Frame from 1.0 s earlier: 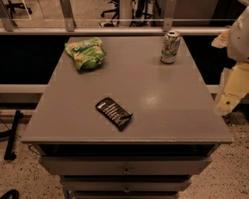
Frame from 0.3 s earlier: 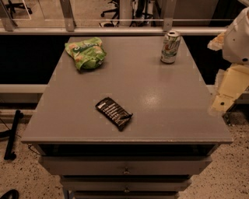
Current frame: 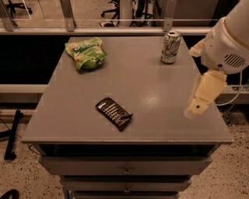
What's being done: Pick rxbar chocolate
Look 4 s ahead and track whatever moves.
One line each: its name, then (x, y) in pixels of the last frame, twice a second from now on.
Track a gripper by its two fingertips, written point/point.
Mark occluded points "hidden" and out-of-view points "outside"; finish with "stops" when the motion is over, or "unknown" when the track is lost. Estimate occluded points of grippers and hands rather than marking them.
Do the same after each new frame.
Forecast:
black rxbar chocolate bar: (114, 113) (114, 113) (114, 113) (114, 113) (114, 113) (113, 110) (113, 110) (119, 103) (131, 80)
robot gripper: (188, 115)/(190, 52) (155, 121)/(163, 61) (132, 127)/(143, 70) (123, 131)/(135, 81) (118, 131)/(129, 90) (116, 122)/(122, 100) (116, 117)/(120, 105) (125, 104)/(127, 97) (137, 79)/(138, 74)

